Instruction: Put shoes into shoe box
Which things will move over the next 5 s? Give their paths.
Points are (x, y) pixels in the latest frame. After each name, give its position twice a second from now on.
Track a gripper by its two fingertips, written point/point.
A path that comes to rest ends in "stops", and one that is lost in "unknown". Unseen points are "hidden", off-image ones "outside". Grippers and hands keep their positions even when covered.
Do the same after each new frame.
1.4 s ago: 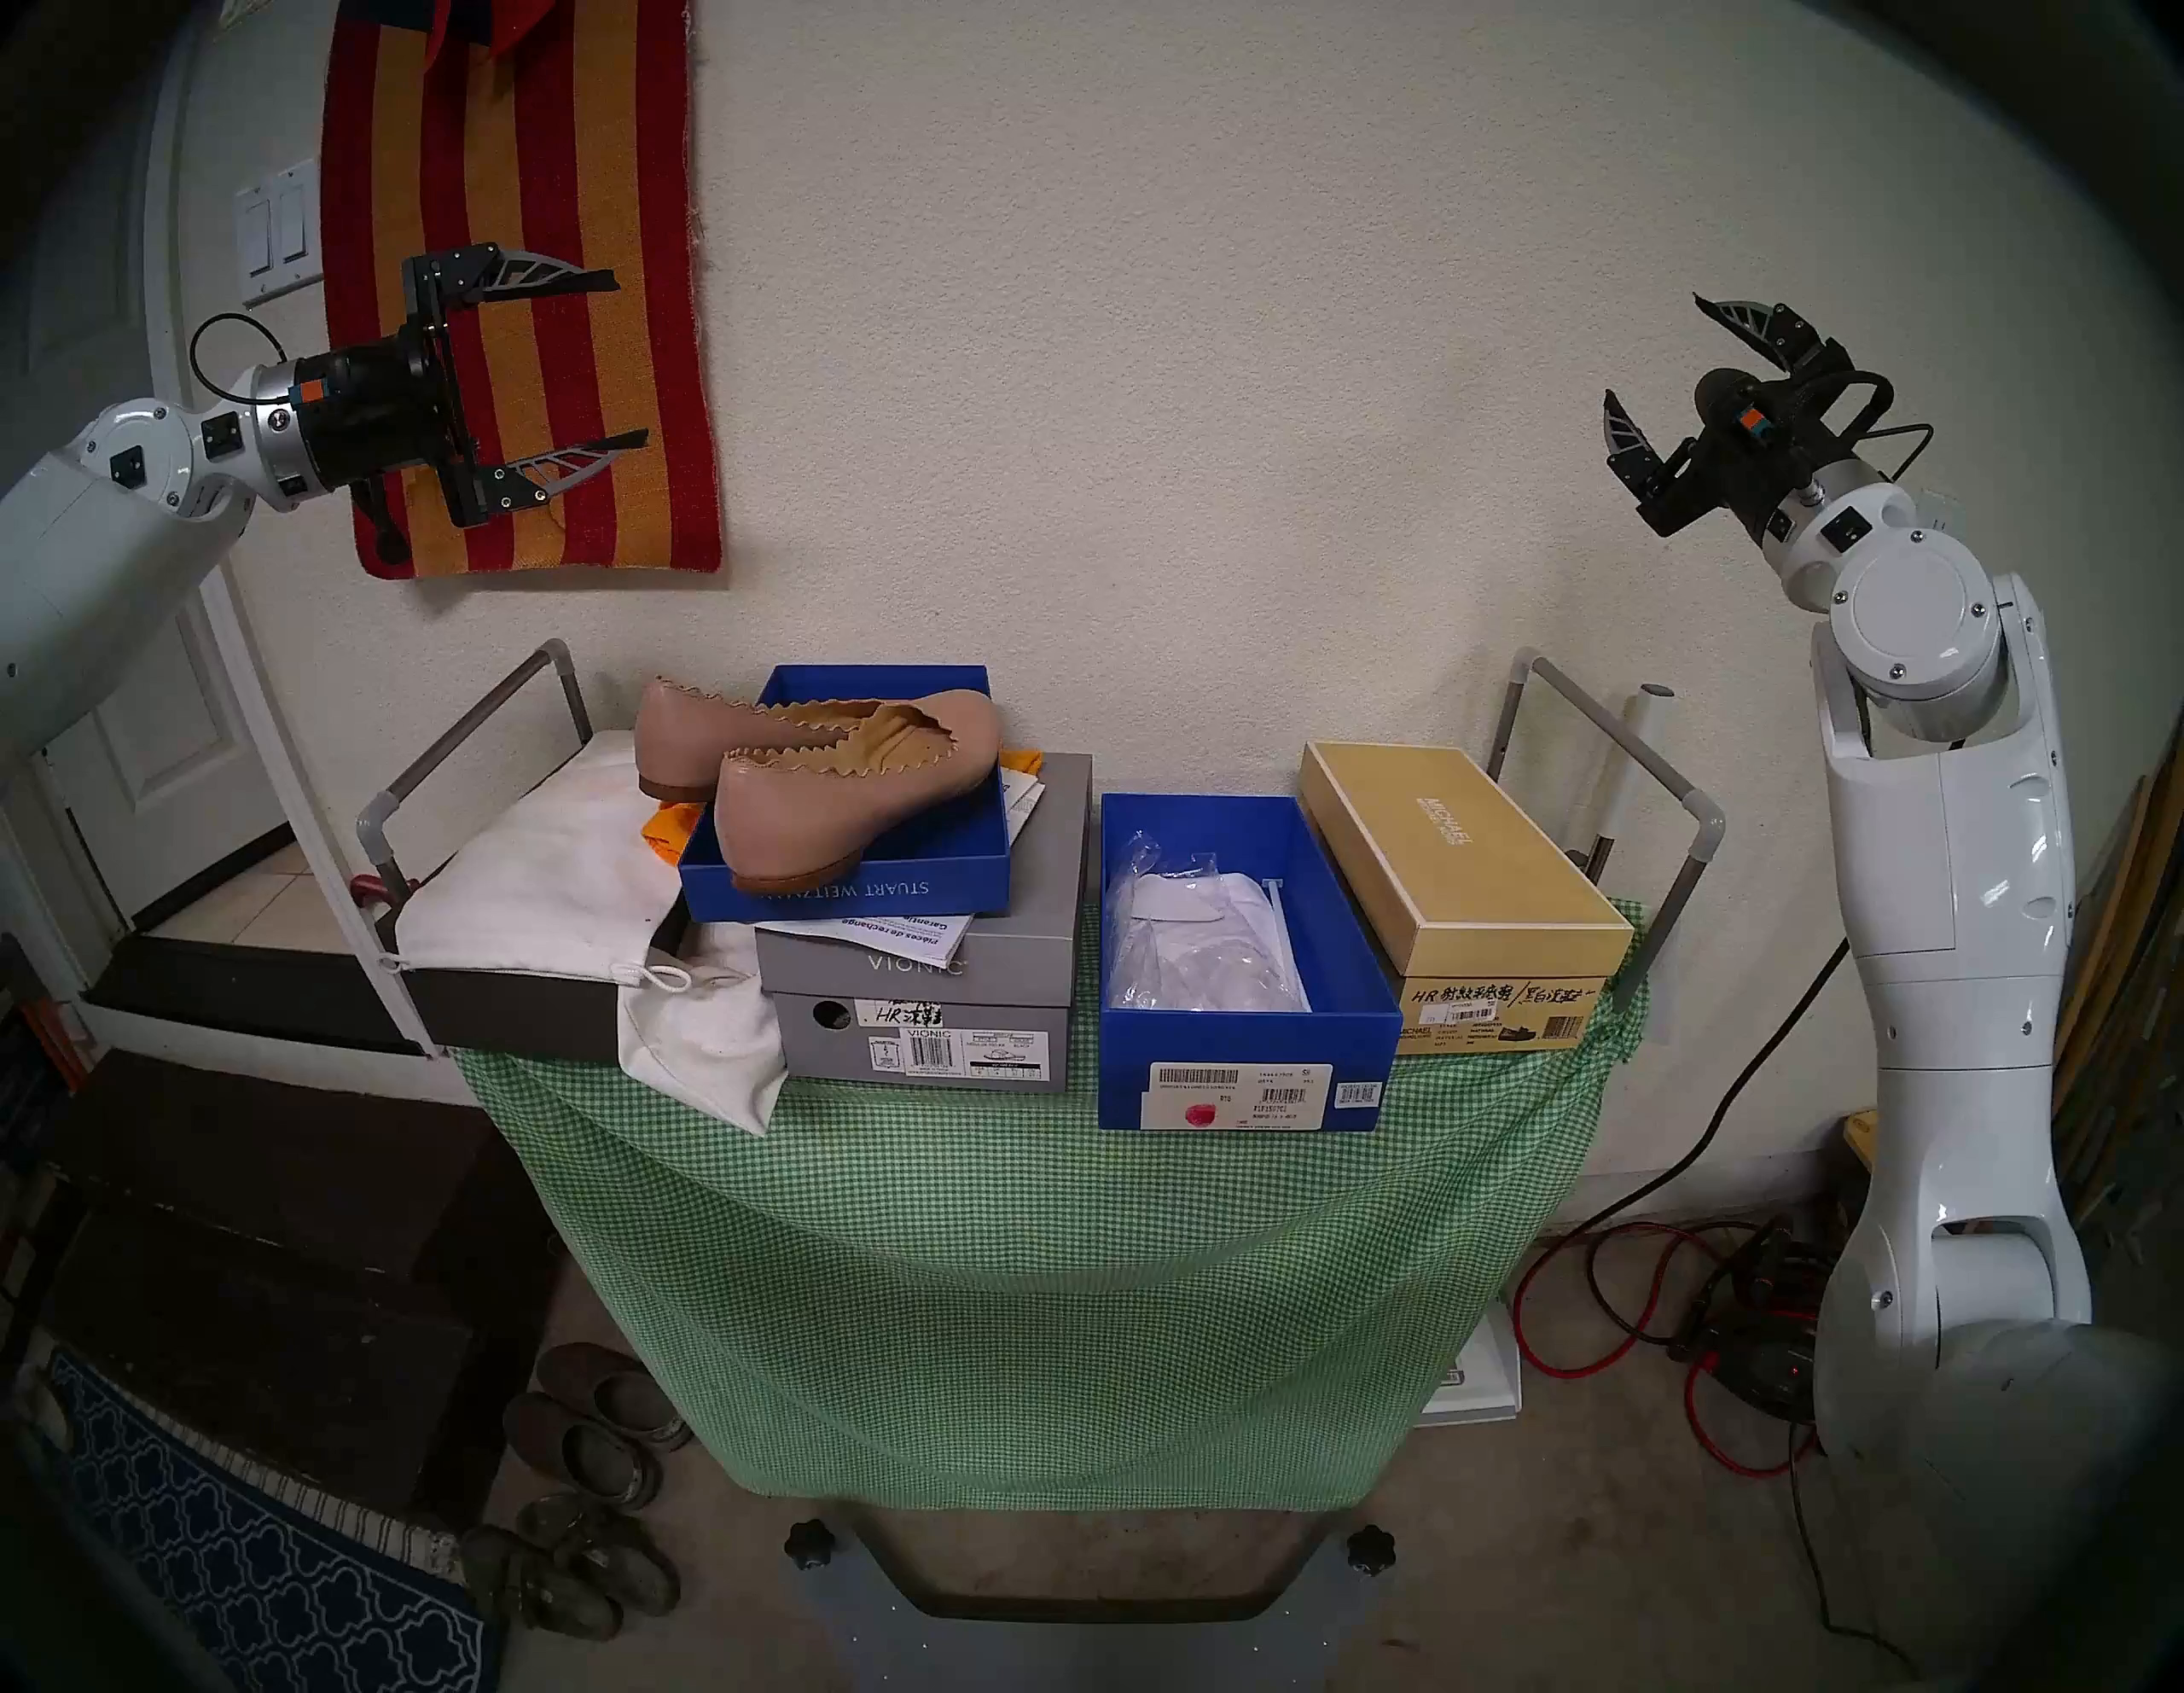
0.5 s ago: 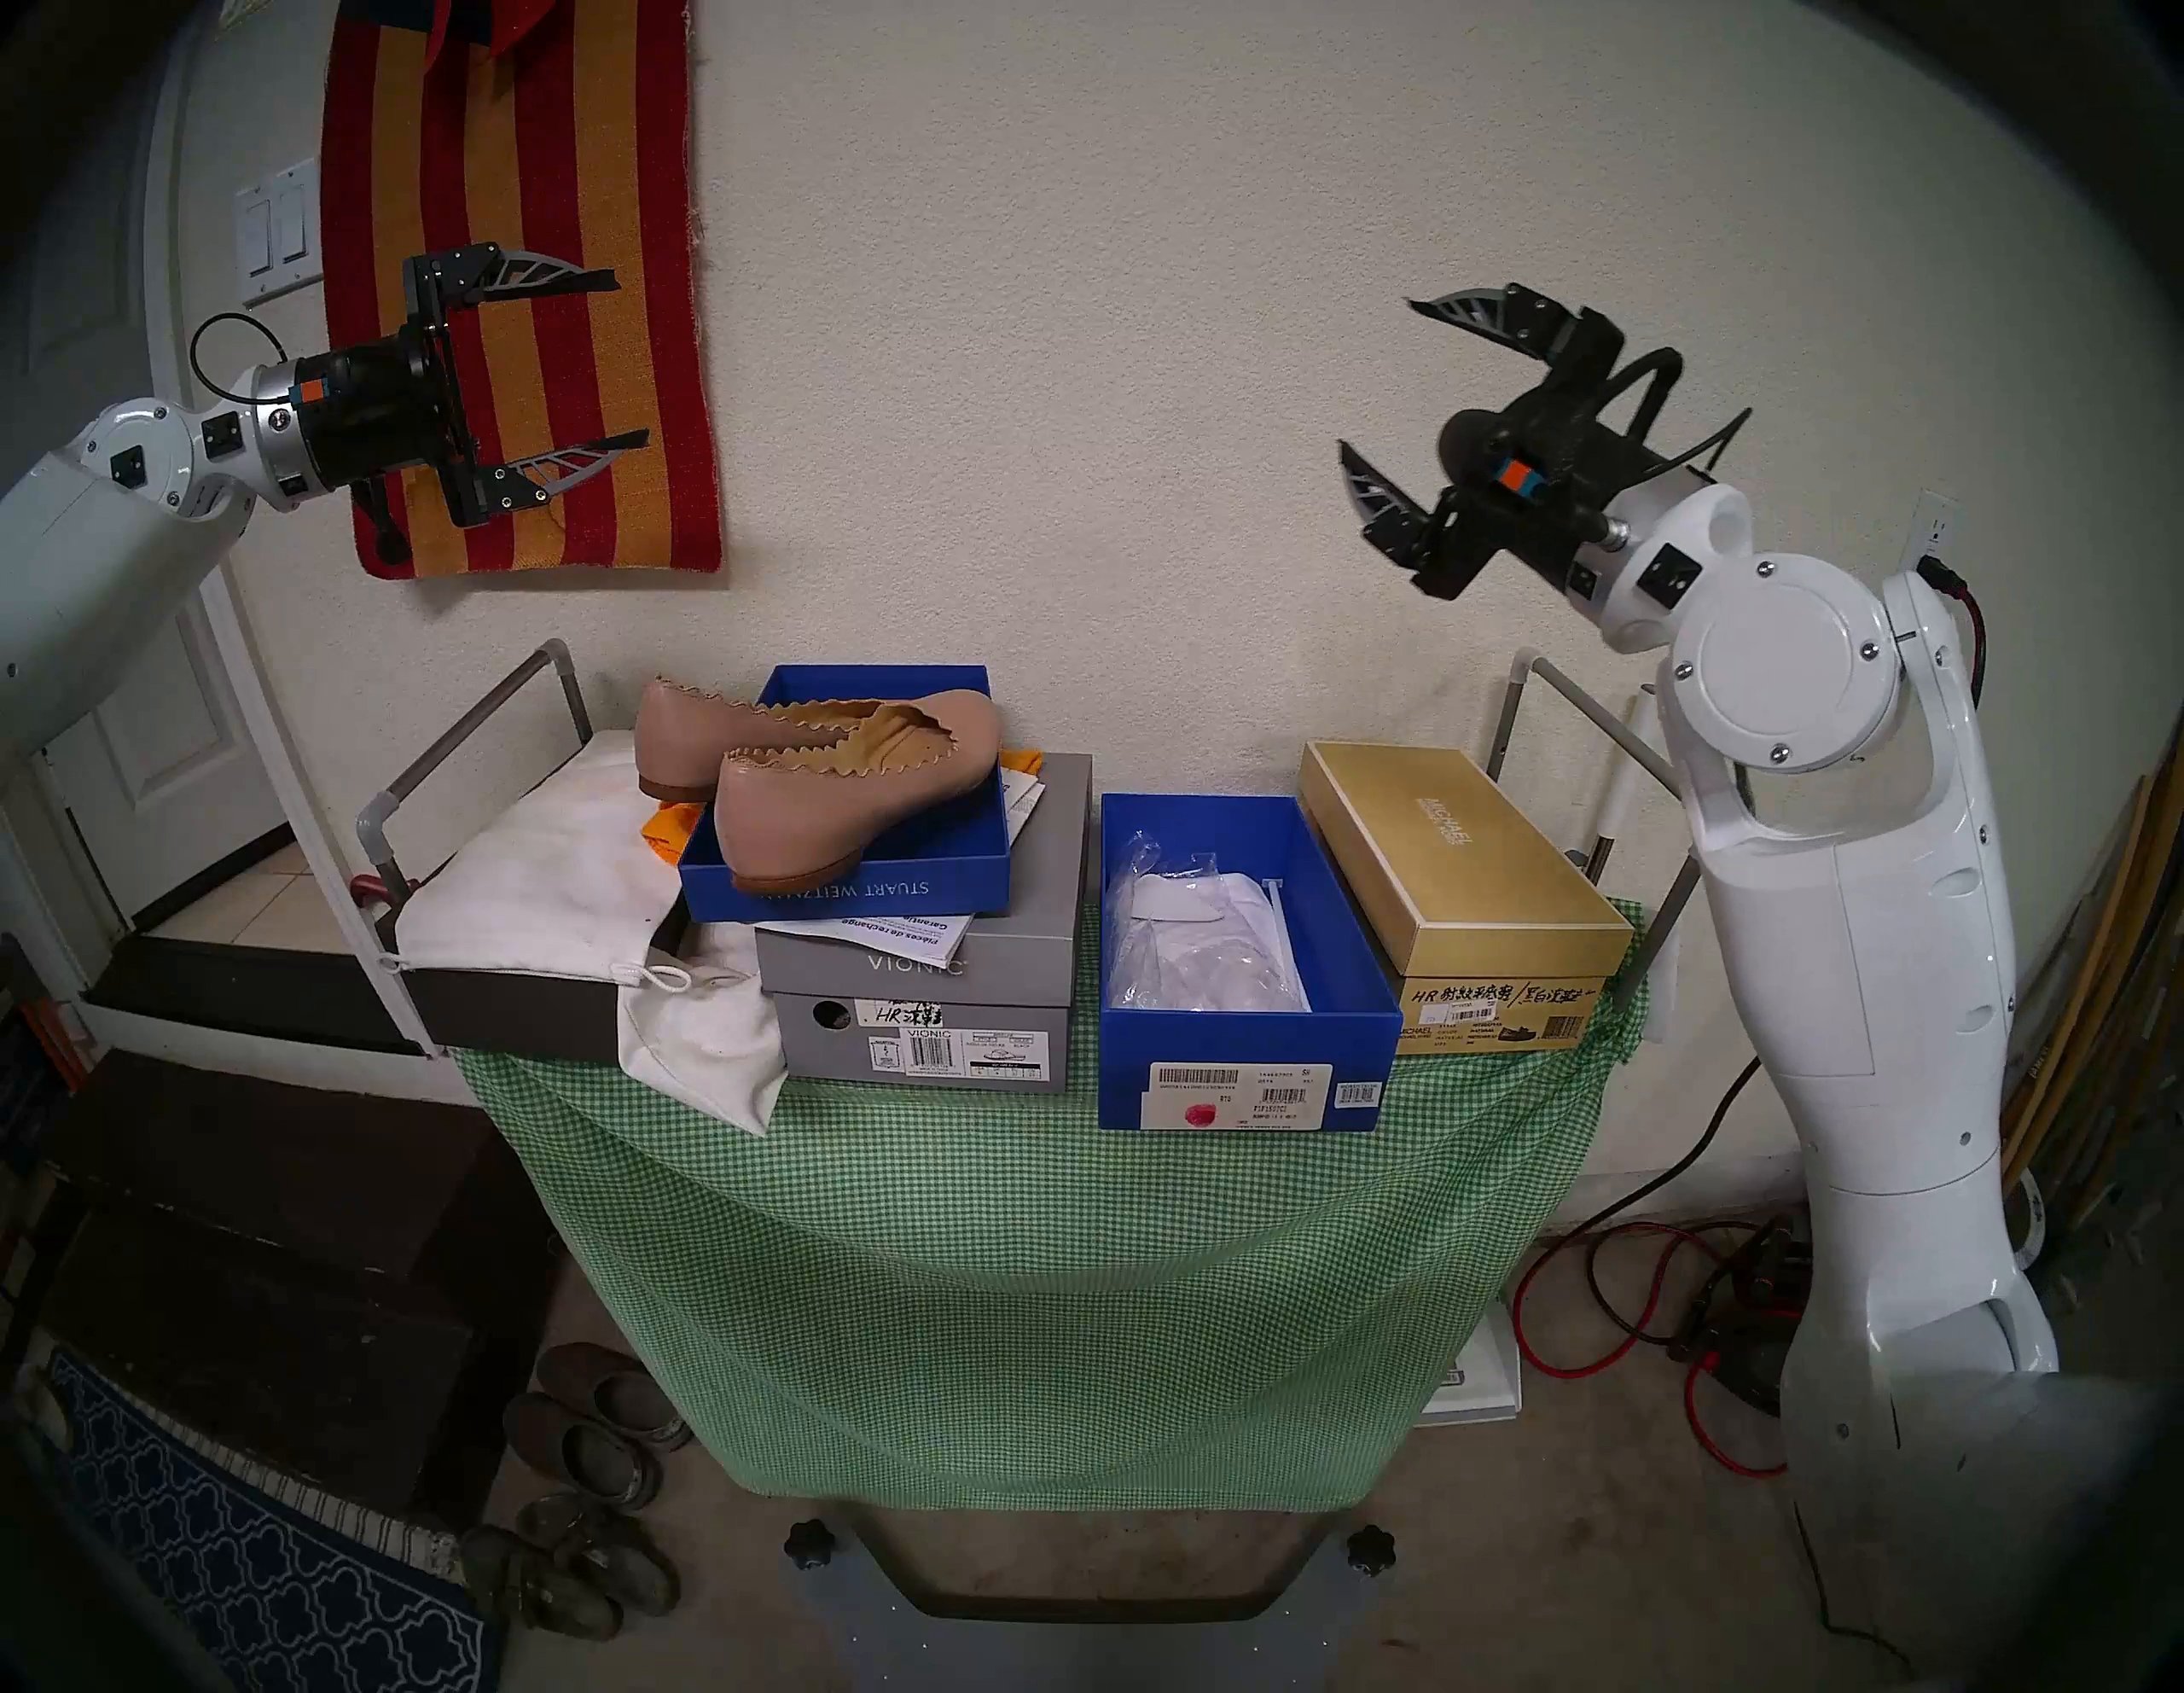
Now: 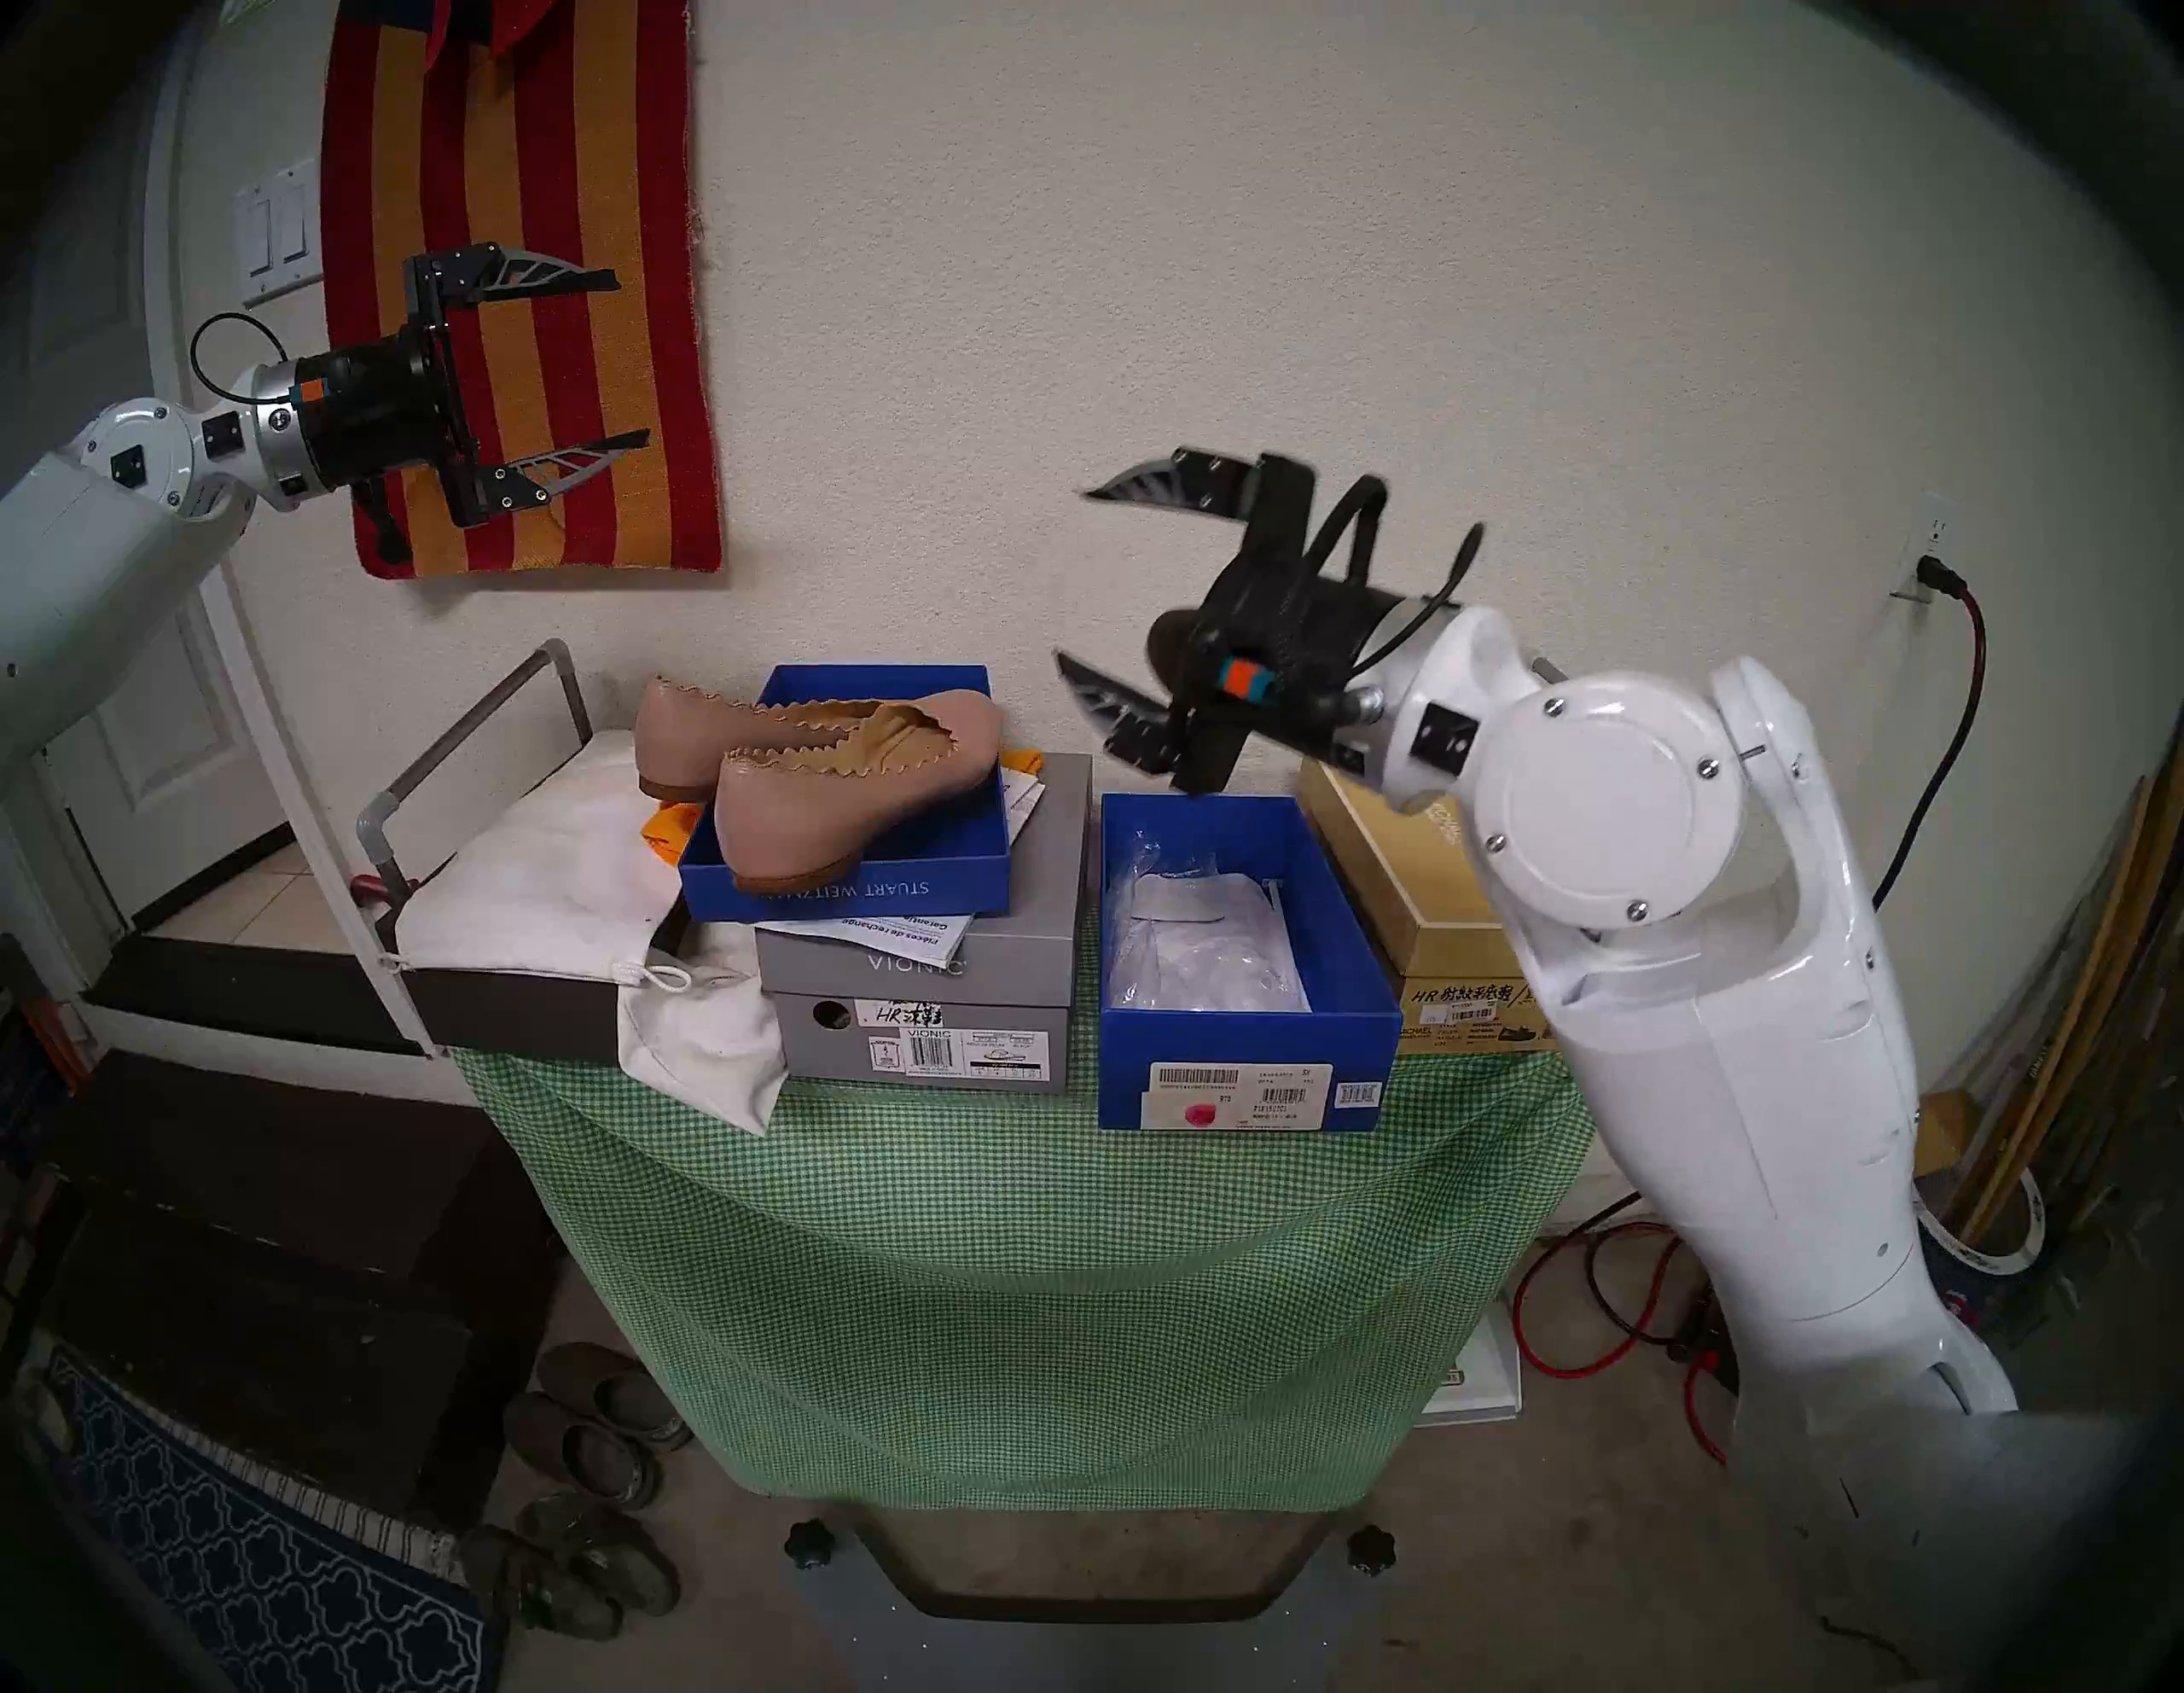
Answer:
tan flat shoe: (857, 785) (857, 785) (857, 785) (857, 785) (857, 785) (857, 789) (855, 776) (866, 735) (915, 656) (1017, 600) (1162, 594)
robot's right gripper: (1103, 489)/(1068, 647) (1000, 594)/(993, 754) (1006, 483)/(1001, 646) (979, 635)/(1015, 773) (982, 565)/(1012, 707) (900, 665)/(926, 811) (881, 705)/(902, 848) (896, 776)/(898, 791) (943, 682)/(944, 688) (1072, 648)/(1073, 653) (1215, 604)/(1216, 609)

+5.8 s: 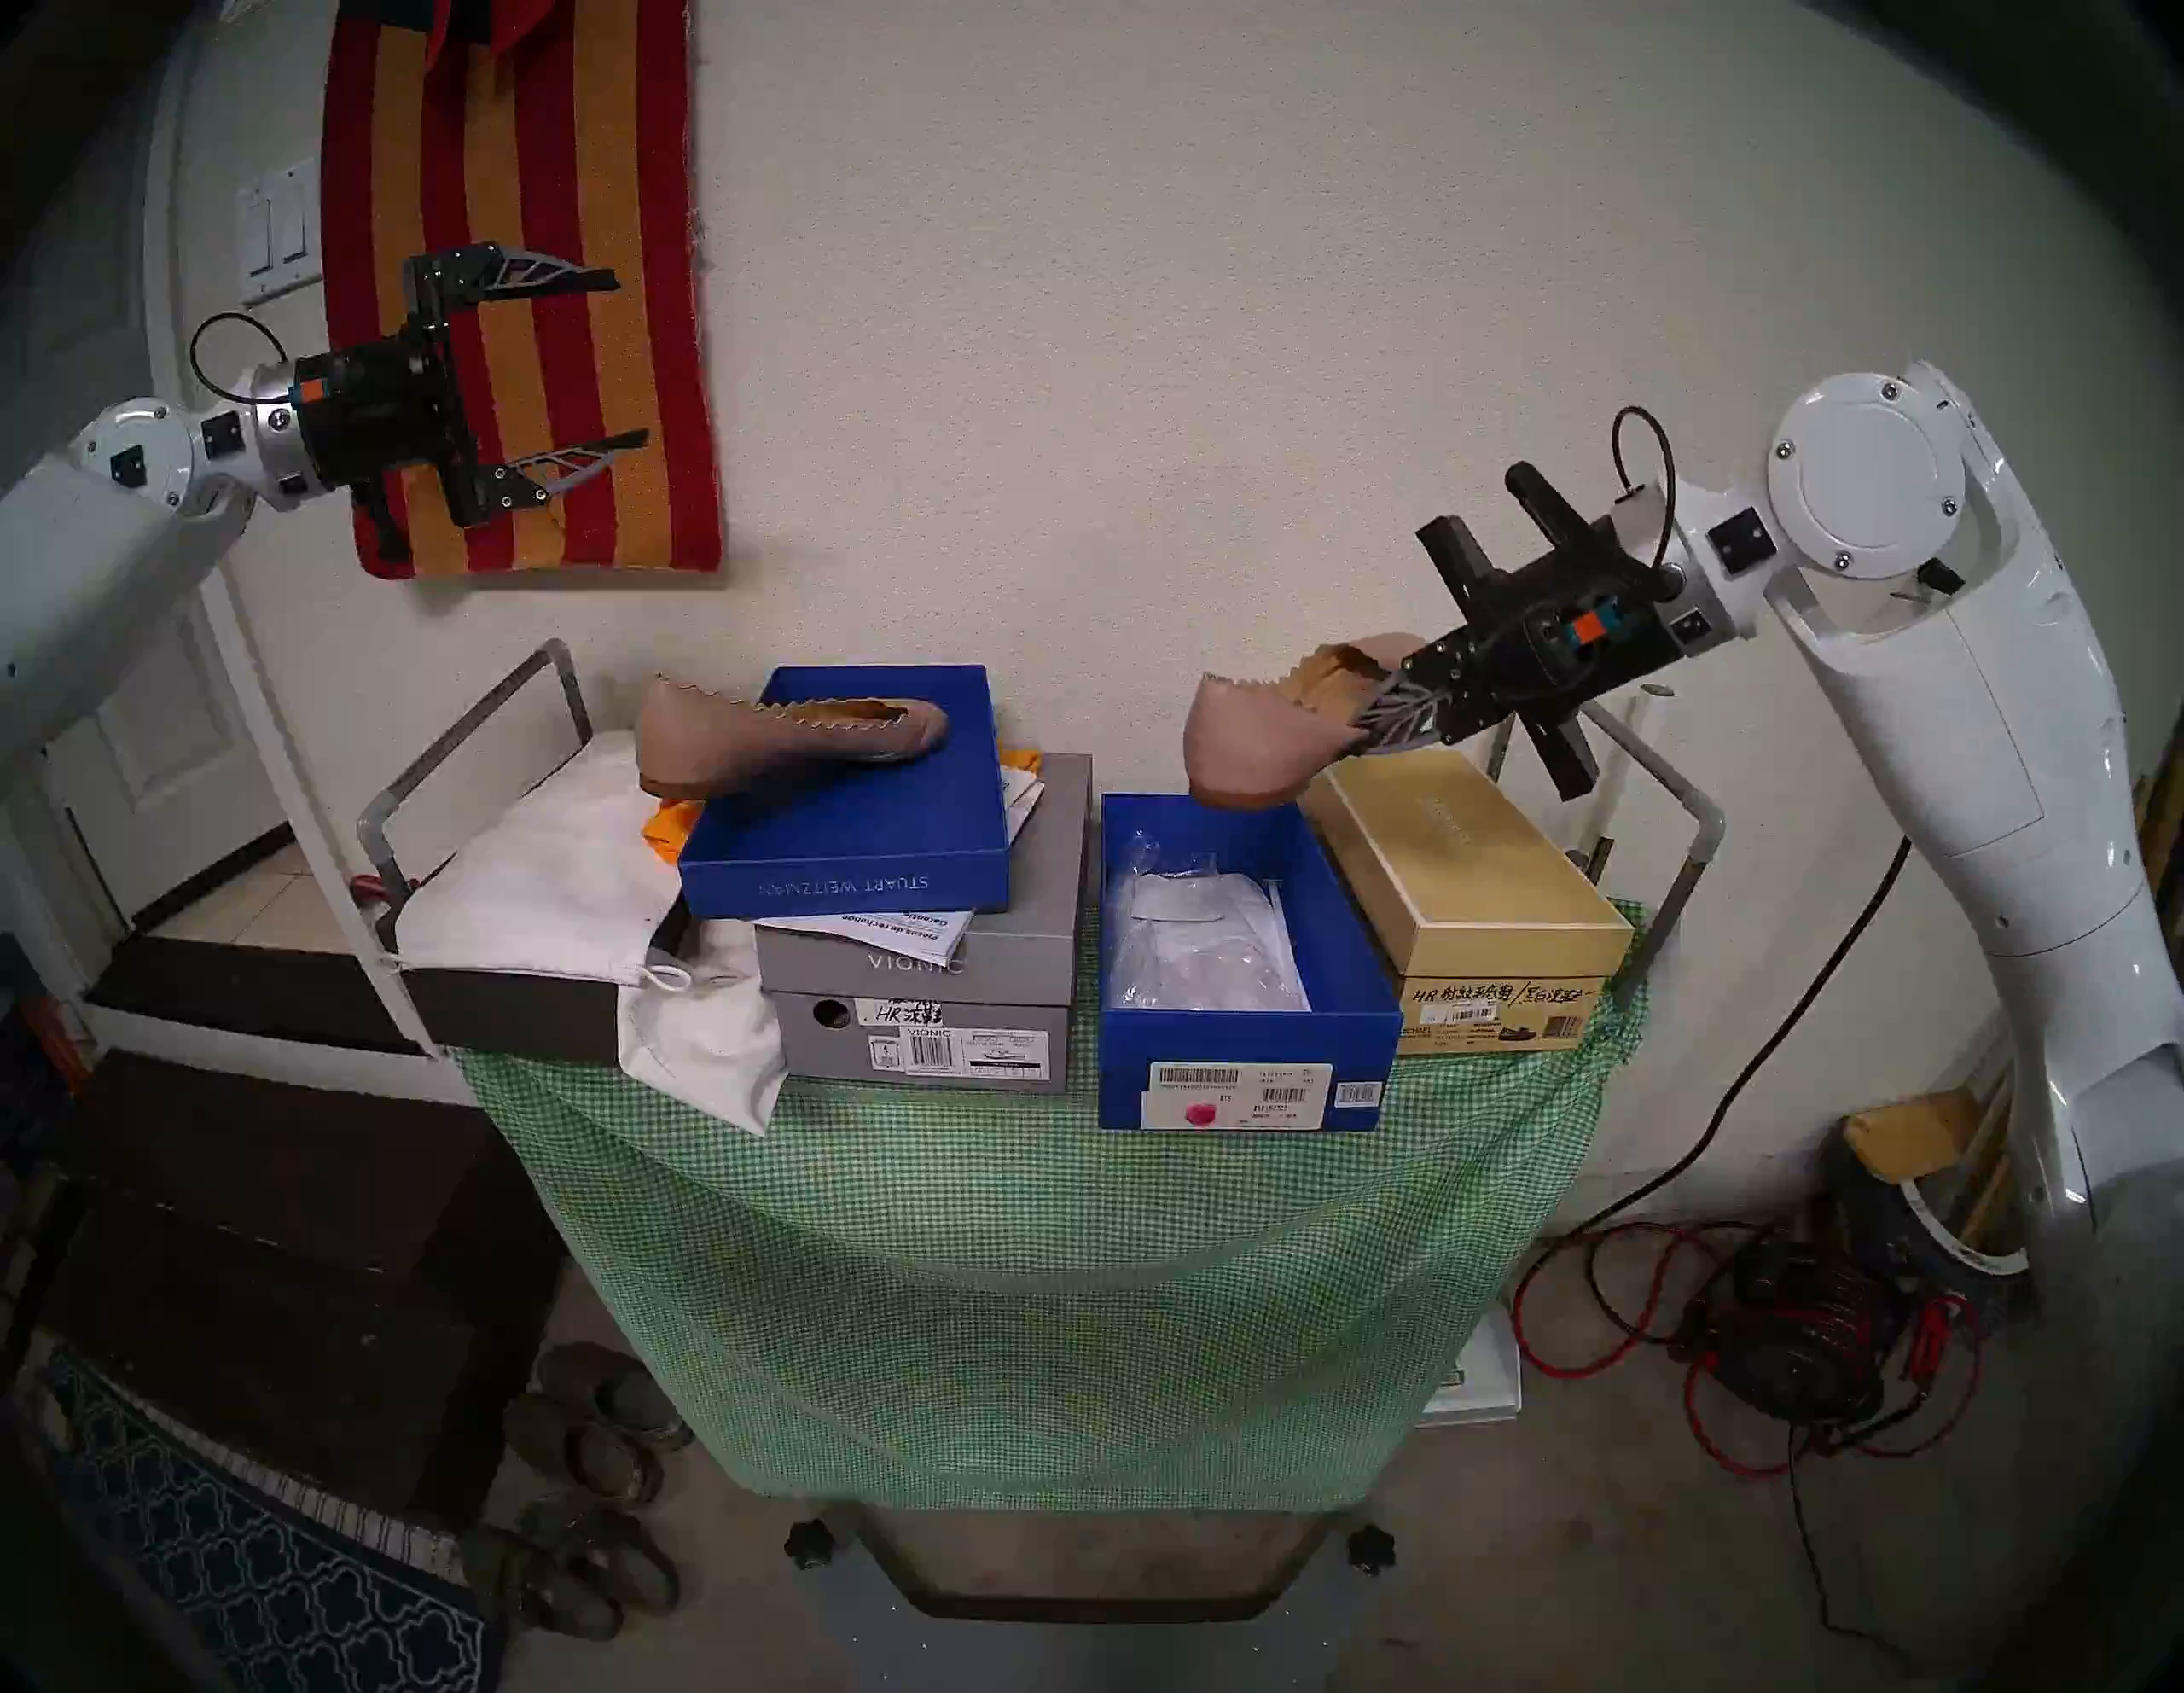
tan flat shoe: (1304, 717) (1301, 756) (1297, 794) (1260, 799) (1255, 879) (1269, 921) (1286, 950) (1310, 959) stops
blue shoe box: (1242, 966) (1242, 966) (1242, 966) (1242, 966) (1242, 966) (1264, 971) (1291, 978) stops
robot's right gripper: (1346, 729)/(1349, 734) (1405, 853)/(1408, 857) (1369, 857)/(1372, 860) (1307, 796)/(1310, 799) (1291, 891)/(1295, 893) (1308, 954)/(1311, 956) (1310, 936)/(1340, 954) (1306, 857)/(1372, 903) (1274, 745)/(1352, 825) (1330, 495)/(1356, 624) (1512, 320)/(1481, 453)

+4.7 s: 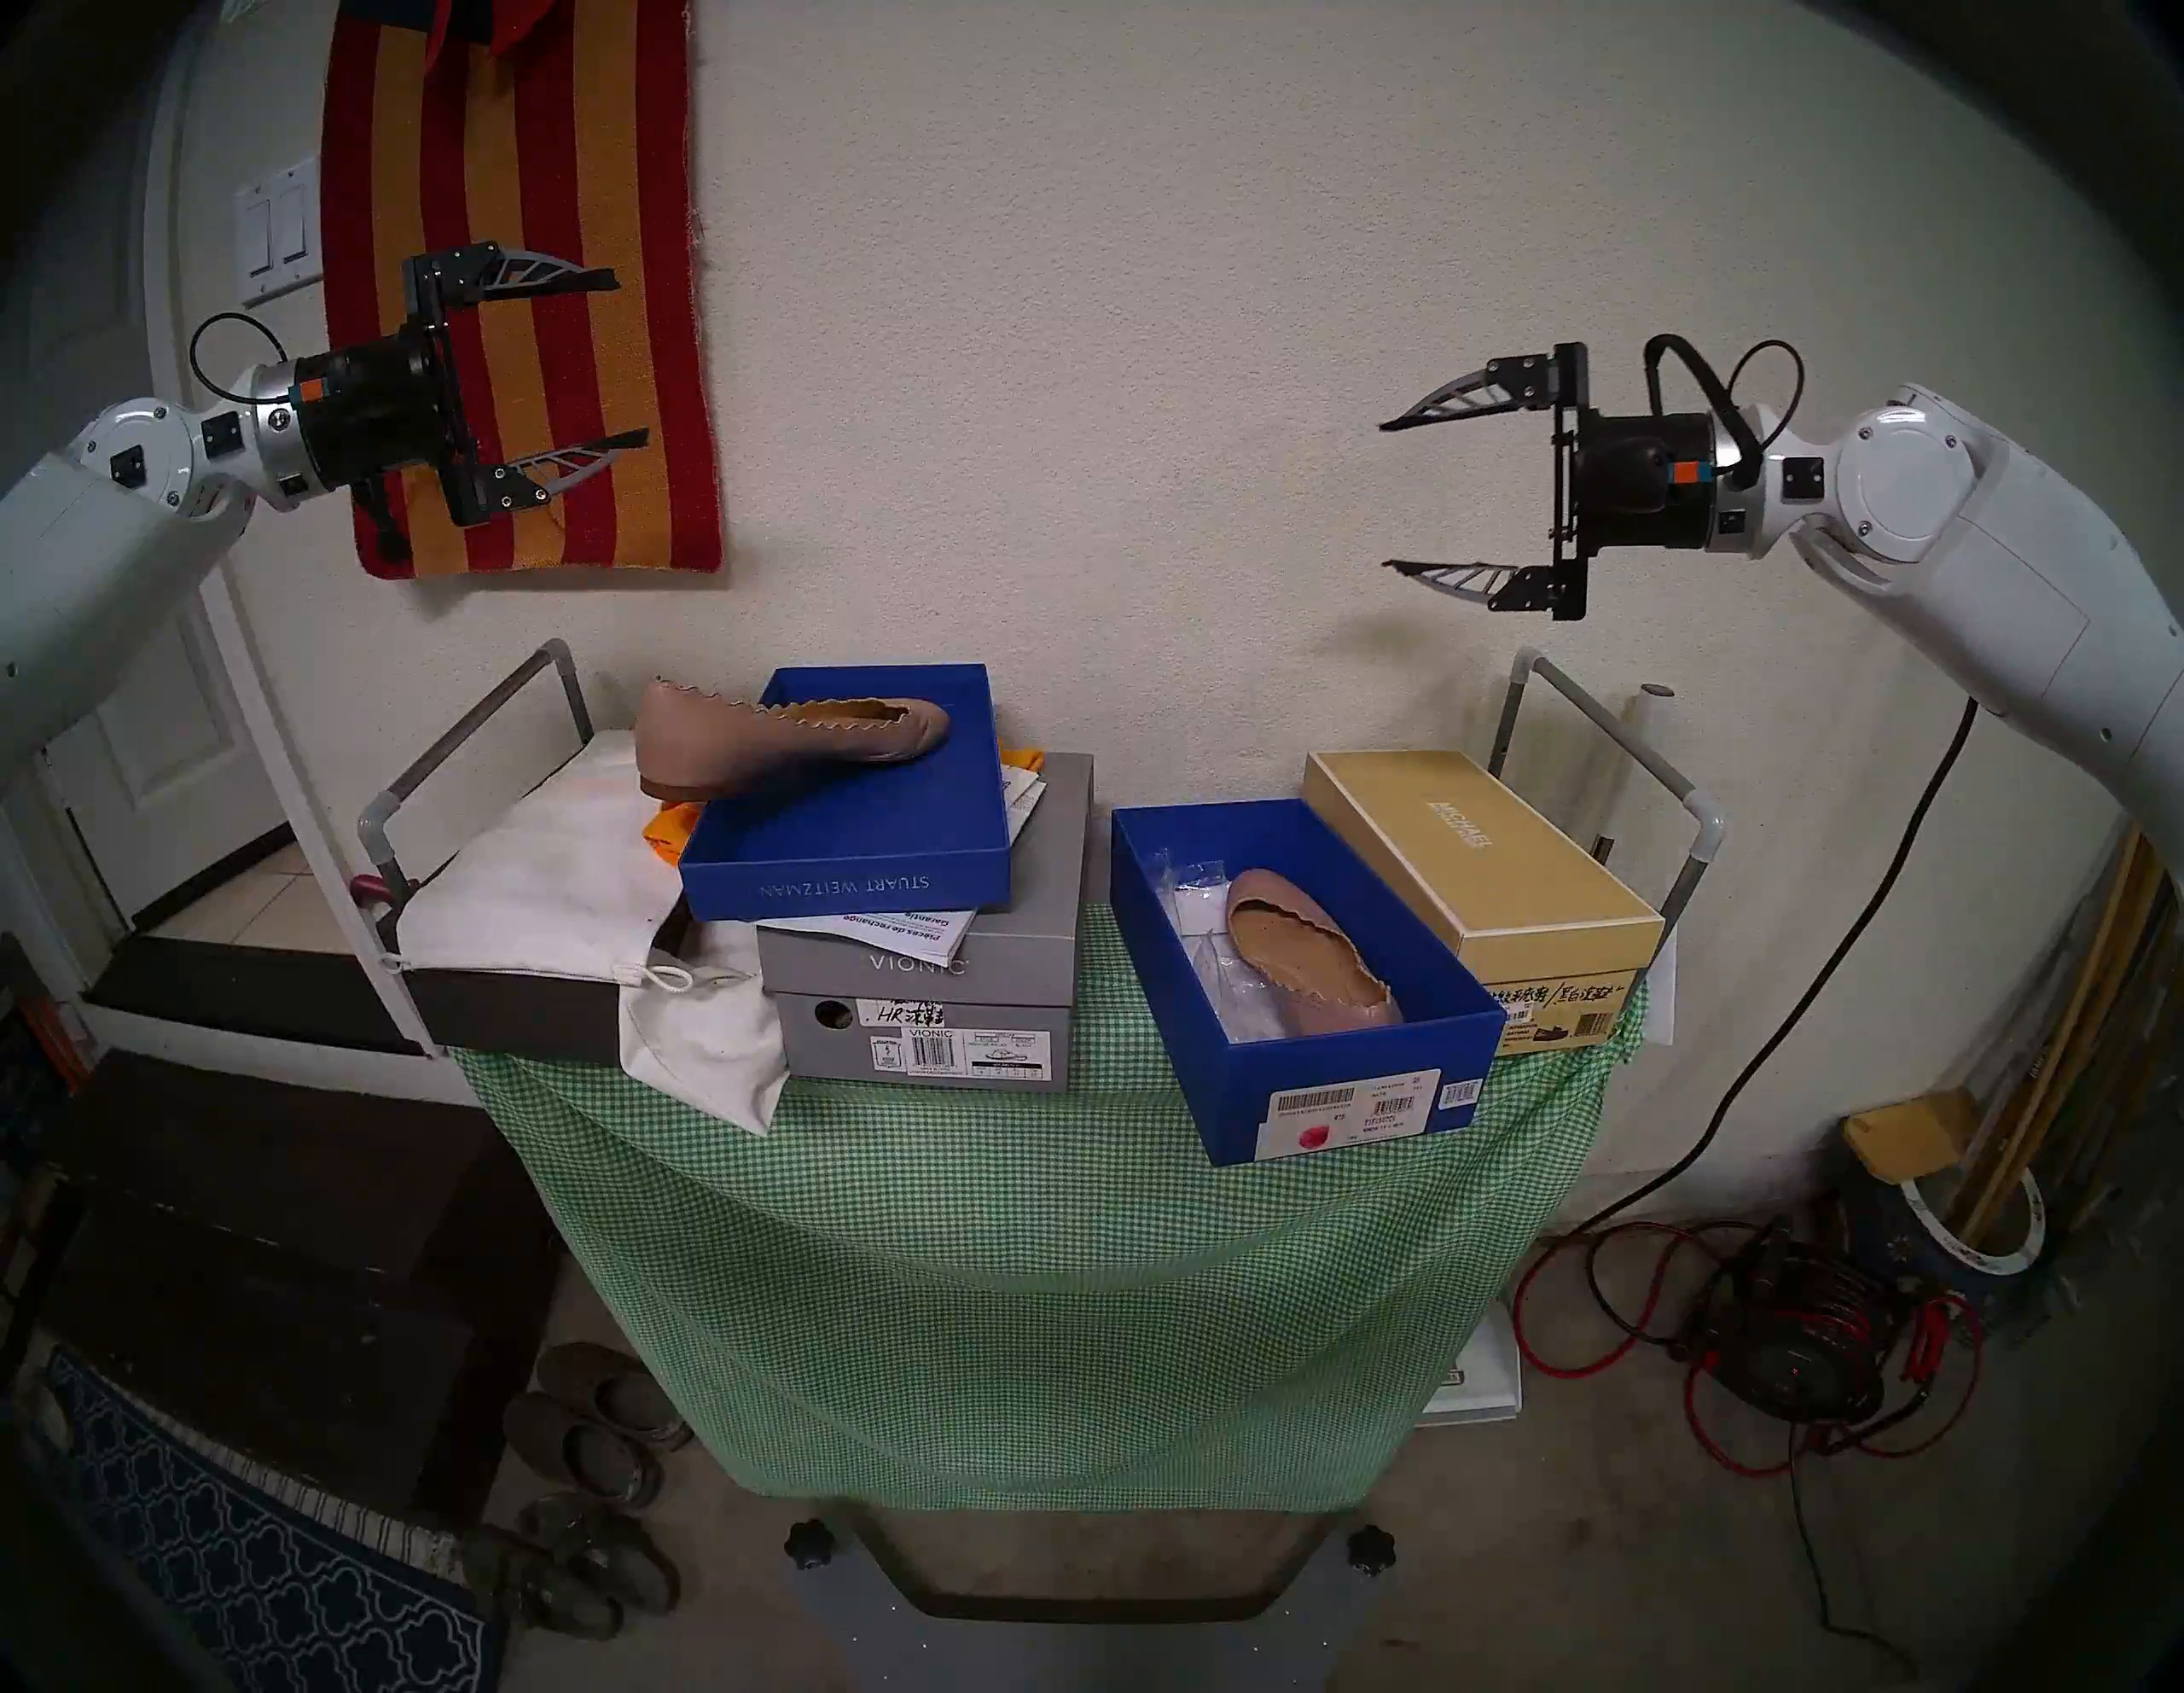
robot's left gripper: (596, 270)/(627, 414) (596, 270)/(627, 414) (596, 270)/(627, 414) (577, 229)/(605, 372) (654, 120)/(670, 272) (702, 151)/(715, 306) (779, 259)/(779, 417) (767, 366)/(755, 516) (759, 442)/(737, 585) (771, 494)/(740, 634) (736, 473)/(705, 614)
robot's right gripper: (1385, 435)/(1390, 569) (1587, 267)/(1540, 391) (1704, 197)/(1640, 285) (1739, 201)/(1671, 262) (1765, 216)/(1702, 250) outside/(1724, 247) outside/(1732, 251) outside/(1741, 254) outside/(1749, 255) stops

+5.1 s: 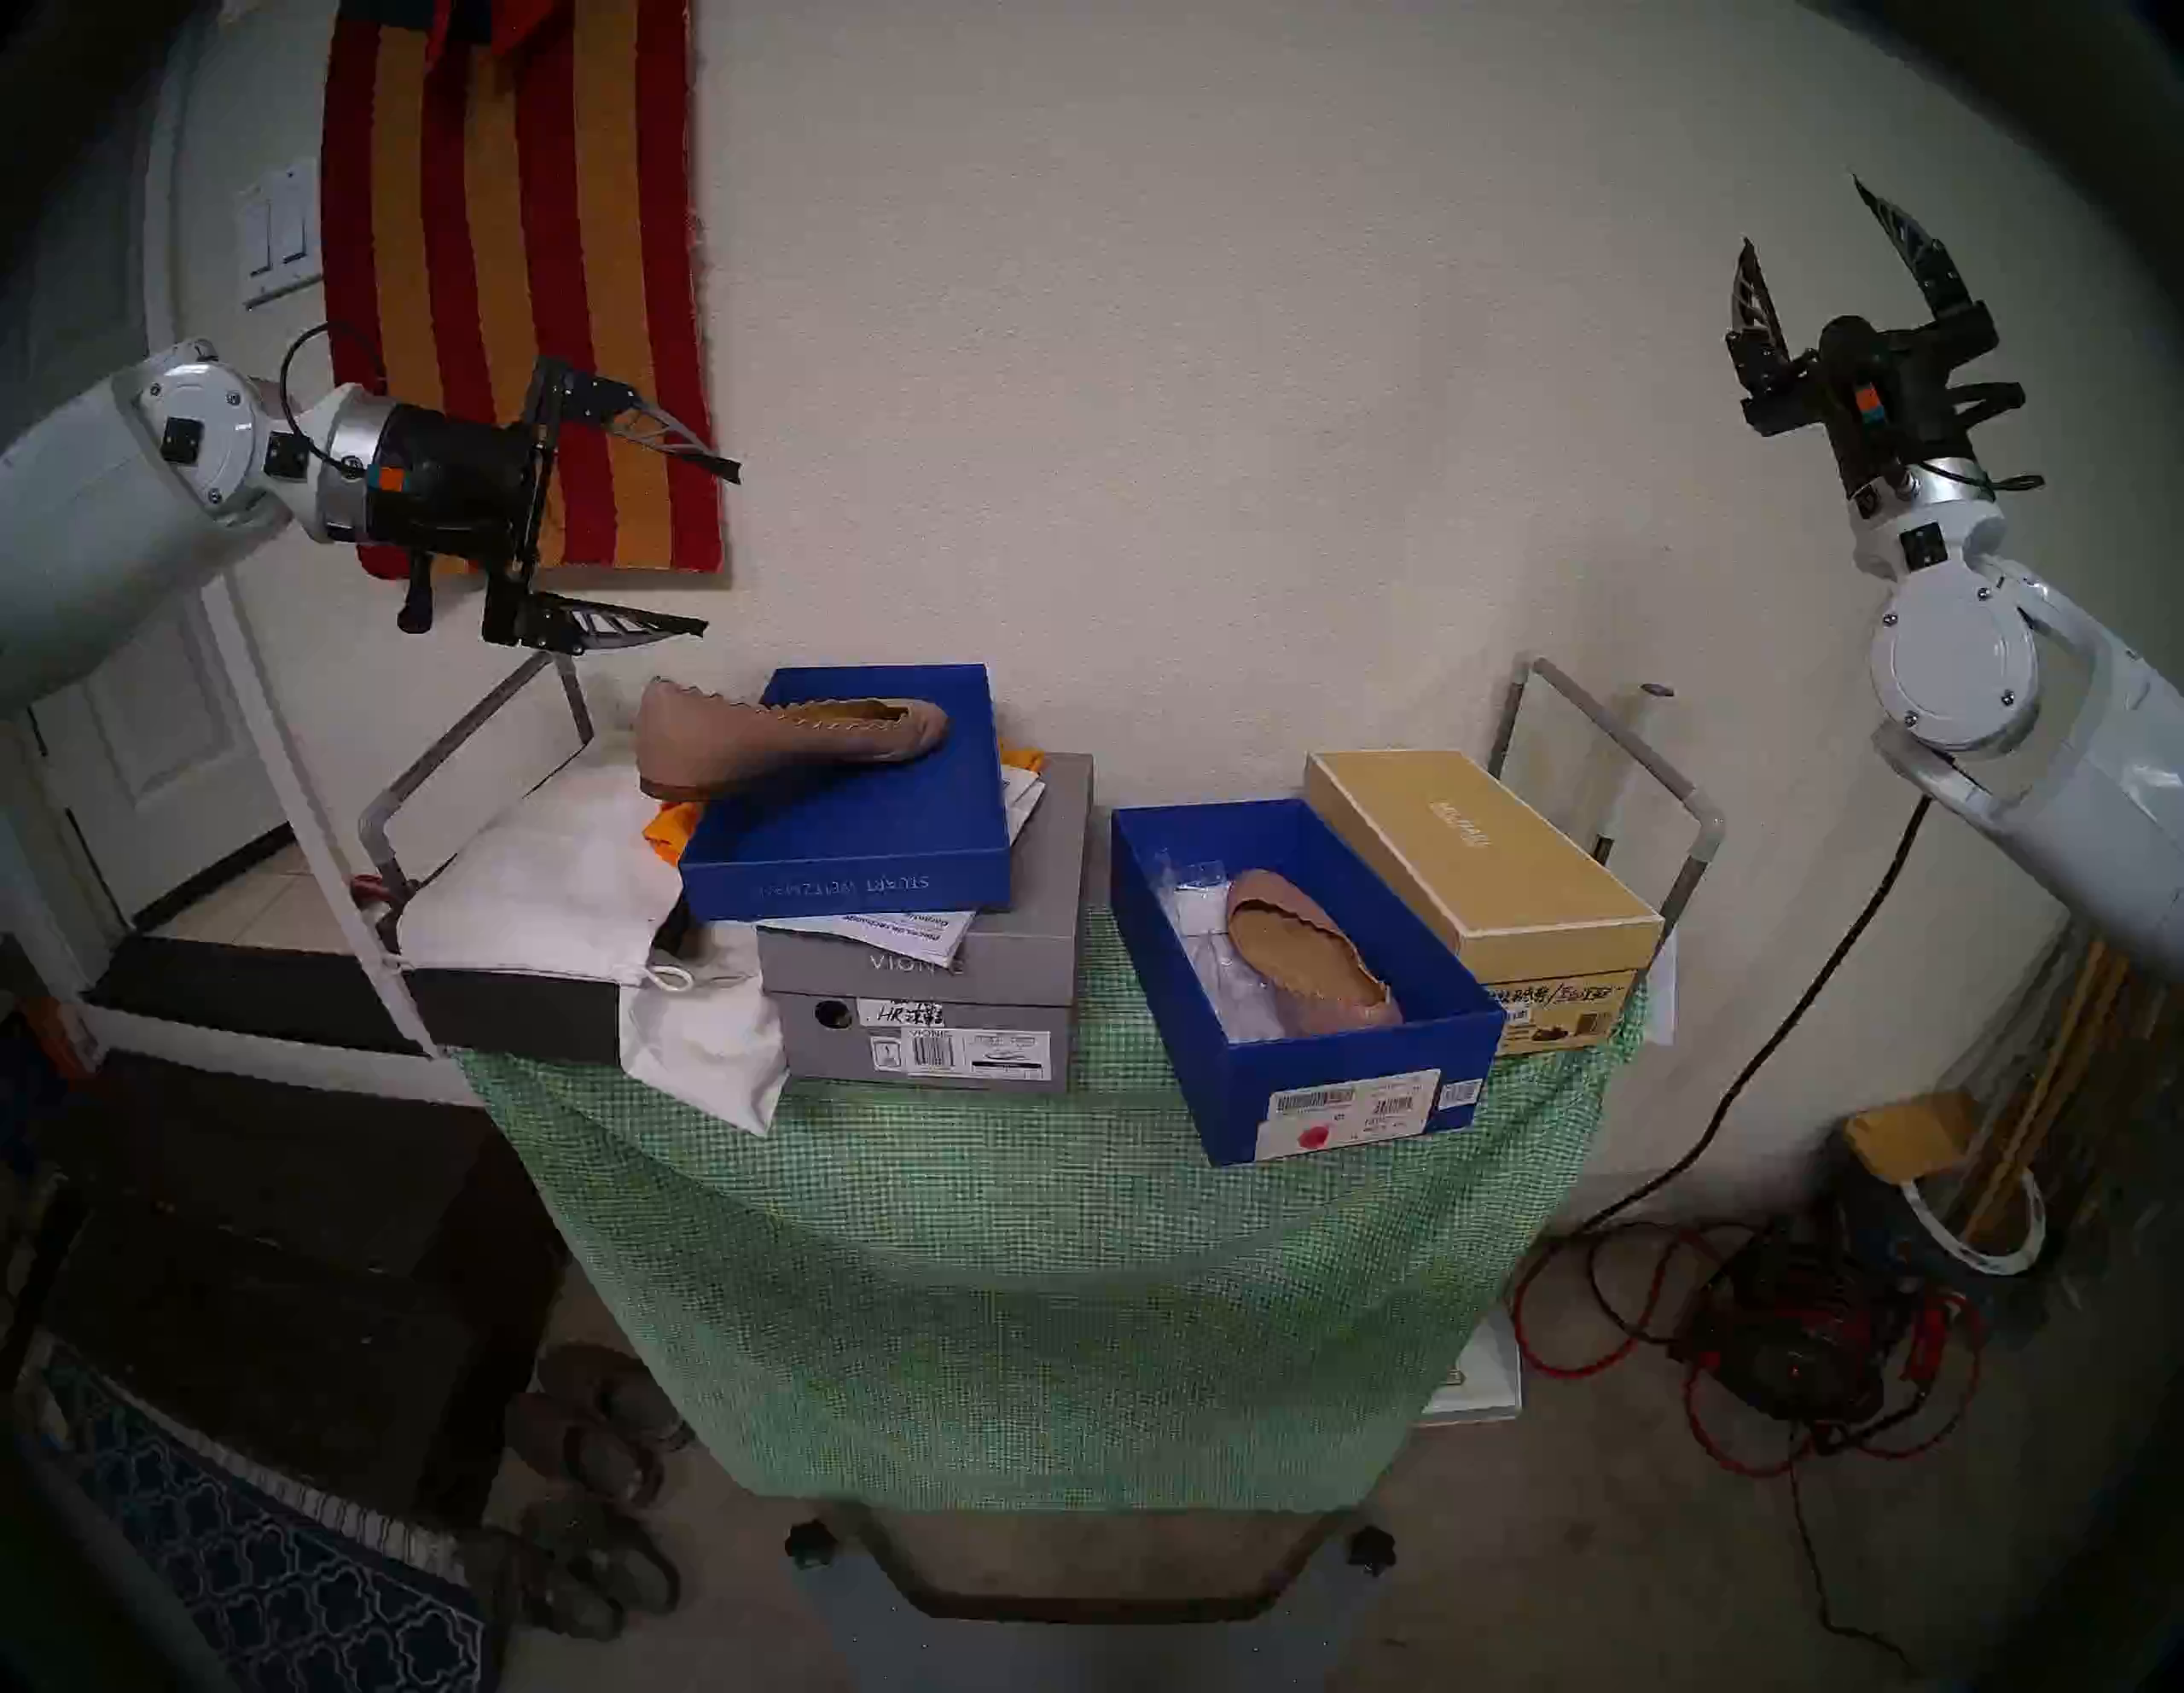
robot's left gripper: (724, 470)/(695, 611) (686, 472)/(653, 613) (640, 429)/(607, 574) (683, 554)/(637, 691) (683, 612)/(630, 746) (686, 634)/(629, 766) (691, 653)/(633, 784) (663, 733)/(651, 759) (688, 677)/(628, 810) (659, 636)/(599, 766) (691, 675)/(616, 792)

